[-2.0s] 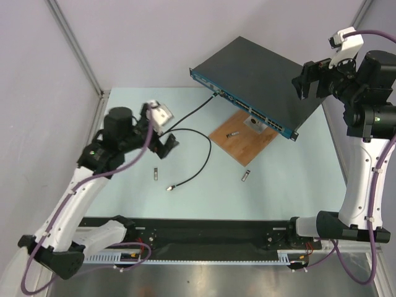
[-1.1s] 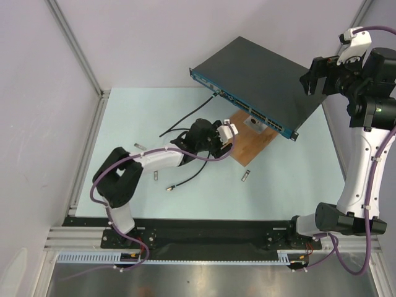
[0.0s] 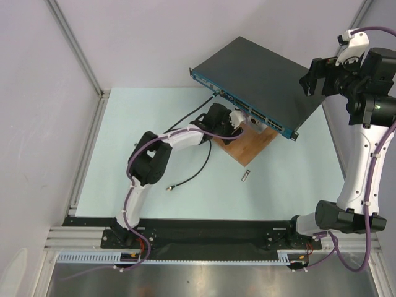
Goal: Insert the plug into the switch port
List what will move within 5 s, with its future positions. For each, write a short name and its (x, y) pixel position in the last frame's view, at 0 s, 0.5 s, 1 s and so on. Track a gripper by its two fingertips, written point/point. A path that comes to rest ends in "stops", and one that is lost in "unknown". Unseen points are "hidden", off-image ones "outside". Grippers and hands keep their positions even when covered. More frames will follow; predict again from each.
small silver transceiver plug: hidden hidden hidden hidden (212, 161) (213, 166) (214, 168) (212, 178) (208, 178) hidden (209, 174)
robot's left gripper: (229, 127)/(236, 138) (227, 132)/(234, 142) (230, 131)/(233, 137) (224, 143)/(224, 144) (209, 163)/(210, 164) (209, 165)/(210, 167) (210, 169)/(210, 171) (209, 179)/(209, 180) (208, 183)/(208, 184) (208, 182)/(208, 184) (205, 177)/(206, 184)
robot's right gripper: (302, 79)/(329, 75) (302, 80)/(328, 75) (302, 80)/(328, 75) (302, 81)/(329, 76) (305, 84)/(332, 77) (290, 102)/(315, 90) (252, 146)/(265, 123) (221, 191)/(217, 159) (215, 189)/(210, 166) (216, 178)/(216, 178) (216, 171)/(216, 171)

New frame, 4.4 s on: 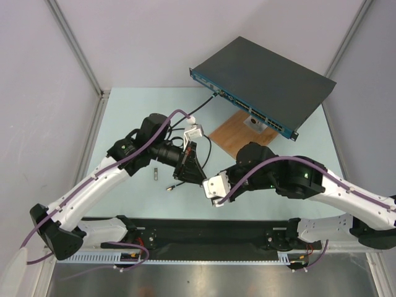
small silver transceiver plug: hidden (209, 174) (210, 173) (208, 166) (206, 131) (221, 109) (229, 109) hidden hidden hidden hidden
robot's left gripper: (208, 183)/(208, 184) (205, 177)/(206, 184) (205, 178)/(206, 181) (206, 176)/(206, 177) (200, 137)/(202, 138) (215, 111)/(217, 113) (224, 117)/(225, 118) (226, 113)/(227, 115) (227, 116)/(229, 118) (227, 113)/(229, 114) (228, 111)/(230, 113)
robot's right gripper: (216, 178)/(215, 178) (216, 172)/(216, 172) (216, 170)/(216, 170) (221, 177)/(218, 153) (241, 139)/(257, 118) (296, 110)/(313, 116) (308, 117)/(315, 132) (307, 113)/(309, 128) (301, 114)/(301, 123) stops

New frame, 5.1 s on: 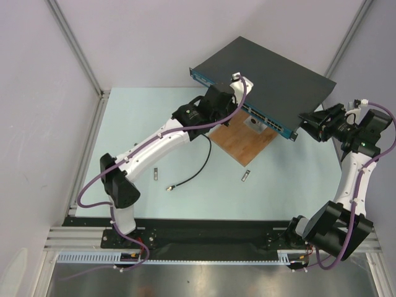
robot's left gripper: (228, 109)/(230, 111) (227, 109)/(229, 110) (226, 108)/(228, 110) (228, 109)/(230, 111) (232, 108)/(234, 109) (232, 107)/(234, 109) (236, 104)/(238, 105) (228, 107)/(239, 116) (227, 110)/(228, 111) (234, 110)/(234, 110) (236, 104)/(236, 104)

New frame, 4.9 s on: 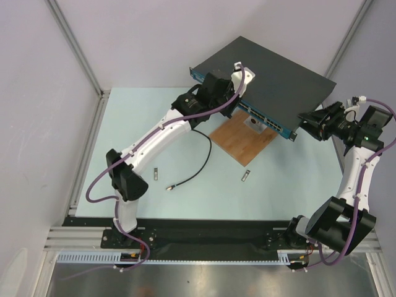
robot's left gripper: (236, 105)/(236, 105) (237, 103)/(237, 103) (231, 99)/(231, 99) (230, 107)/(230, 107) (233, 107)/(233, 107) (234, 105)/(234, 105) (235, 104)/(235, 104) (225, 108)/(231, 115) (214, 160)/(222, 170) (238, 181)/(246, 190) (246, 176)/(252, 183)
robot's right gripper: (299, 115)/(300, 123) (299, 116)/(300, 124) (299, 116)/(300, 124) (299, 116)/(300, 124) (299, 116)/(300, 124) (299, 116)/(300, 124) (299, 116)/(300, 124) (300, 116)/(301, 124) (306, 112)/(309, 126) (329, 108)/(332, 121) (328, 110)/(331, 123)

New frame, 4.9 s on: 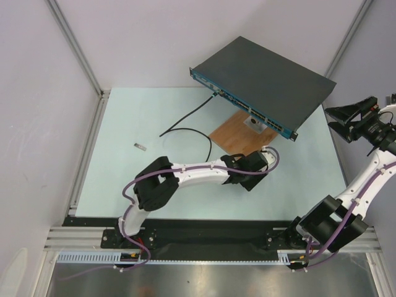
small silver transceiver plug: hidden (246, 176) (243, 176) (233, 179) (214, 145) (200, 102) (201, 94) (203, 93) (218, 103) (209, 164) (207, 171)
robot's left gripper: (245, 177)/(252, 184) (243, 174)/(250, 179) (248, 171)/(250, 173) (233, 182)/(233, 182) (227, 135)/(227, 135) (203, 88)/(203, 88) (199, 82)/(199, 82) (199, 82)/(199, 82) (175, 99)/(188, 115) (195, 151)/(193, 168) (204, 161)/(199, 172)
robot's right gripper: (327, 110)/(330, 123) (328, 111)/(331, 124) (328, 112)/(331, 124) (330, 109)/(335, 119) (308, 100)/(319, 105) (231, 106)/(246, 99) (197, 105)/(211, 98) (202, 98)/(202, 98) (221, 112)/(221, 112) (216, 173)/(216, 173) (214, 177)/(214, 177)

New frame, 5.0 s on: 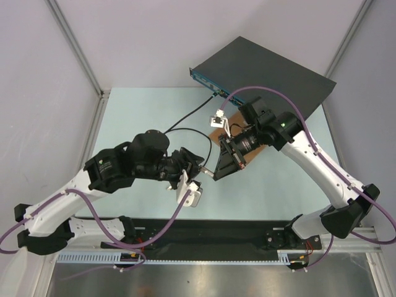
small silver transceiver plug: (207, 171) (207, 171) (210, 171) (218, 154) (229, 123) hidden hidden hidden hidden hidden hidden
robot's left gripper: (204, 161)/(200, 172) (206, 164)/(203, 169) (204, 169)/(203, 172) (213, 157)/(214, 159) (223, 127)/(225, 129) (228, 118)/(230, 119) (231, 116)/(233, 117) (231, 116)/(233, 117) (230, 111)/(233, 113) stops
robot's right gripper: (214, 177)/(214, 177) (213, 177)/(213, 177) (216, 166)/(219, 161) (261, 106)/(272, 105) (315, 102)/(326, 114) (305, 110)/(312, 124) (301, 114)/(304, 121) stops

